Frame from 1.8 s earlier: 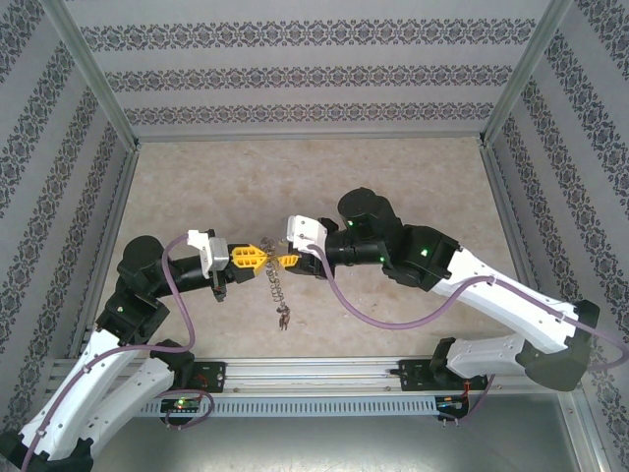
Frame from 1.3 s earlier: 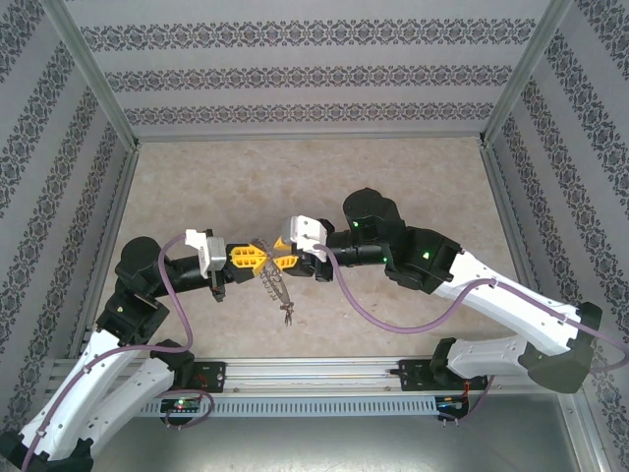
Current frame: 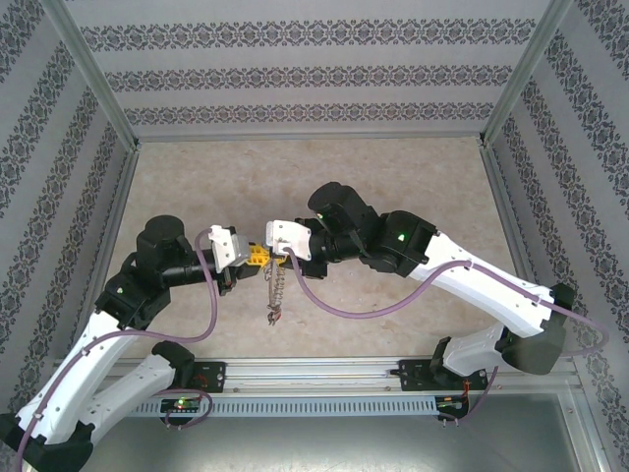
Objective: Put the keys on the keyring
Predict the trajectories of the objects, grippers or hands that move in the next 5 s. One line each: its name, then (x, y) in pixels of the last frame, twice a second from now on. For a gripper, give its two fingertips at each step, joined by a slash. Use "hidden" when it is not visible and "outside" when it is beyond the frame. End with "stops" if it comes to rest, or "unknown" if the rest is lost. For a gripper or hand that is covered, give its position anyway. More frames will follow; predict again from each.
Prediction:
robot's right gripper: (276, 258)/(277, 255) (283, 260)/(284, 251) (277, 256)/(278, 251) (277, 253)/(277, 252) (280, 258)/(280, 257) (279, 257)/(279, 256) (279, 258)/(279, 257) (280, 262)/(280, 255) (284, 259)/(285, 253) (283, 259)/(283, 258) (286, 274)/(287, 255)

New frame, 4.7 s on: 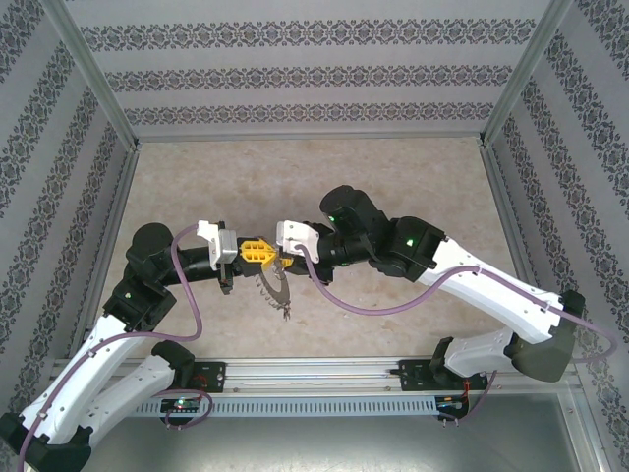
robot's right gripper: (281, 263)/(281, 262) (290, 269)/(292, 251) (280, 262)/(281, 250) (281, 255)/(281, 254) (278, 256)/(278, 255) (278, 260)/(278, 254) (279, 261)/(279, 253) (281, 259)/(281, 258) stops

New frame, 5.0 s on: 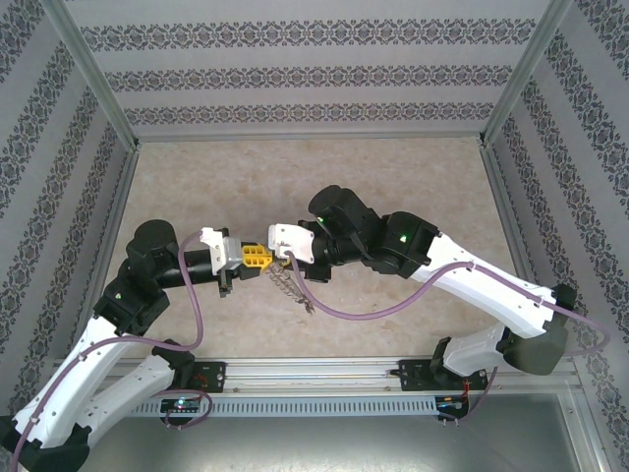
metal keyring disc with keys: (284, 276) (268, 278) (271, 279) (267, 278) (261, 277) (259, 275) (269, 280) (279, 282) (278, 282) (277, 281) (273, 275)
key with yellow tag: (278, 259) (275, 260) (278, 260) (278, 260) (277, 260) (277, 261) (276, 263) (277, 274) stops
robot's right gripper: (282, 260)/(282, 259) (278, 261)/(278, 261) (291, 270)/(293, 256) (281, 268)/(282, 253) (280, 265)/(280, 264) (274, 263)/(274, 262) (274, 262)/(274, 261) (285, 270)/(286, 252) (274, 270)/(274, 255) (274, 269)/(274, 256) (275, 263)/(275, 262)

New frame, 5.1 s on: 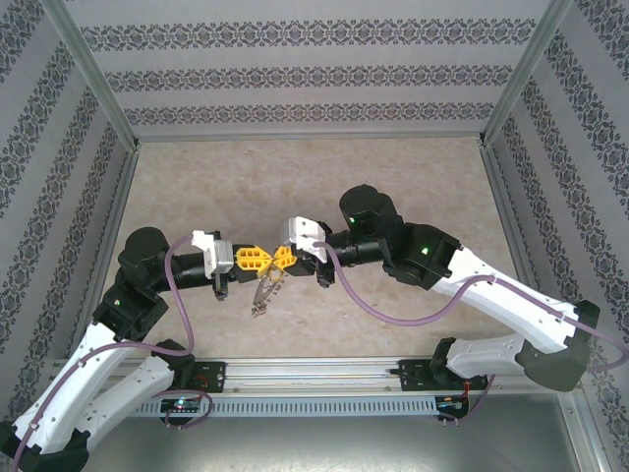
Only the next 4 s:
metal keyring disc with keys: (271, 273) (281, 258) (270, 264) (276, 261) (298, 260) stops
key with yellow tag: (275, 271) (284, 247) (271, 255) (274, 252) (333, 246) stops
robot's left gripper: (273, 260)/(273, 260) (256, 242)/(265, 258) (242, 231)/(254, 244) (244, 229)/(256, 243) (247, 225)/(275, 252) (192, 230)/(230, 236) (160, 237)/(198, 232) (180, 229)/(214, 228) (181, 219)/(214, 218)
robot's right gripper: (275, 263)/(275, 262) (282, 237)/(283, 236) (270, 244)/(270, 244) (295, 242)/(296, 242) (322, 240)/(336, 234) (389, 226)/(425, 220) (401, 229)/(436, 226) (404, 218)/(438, 217) (406, 214)/(439, 214)

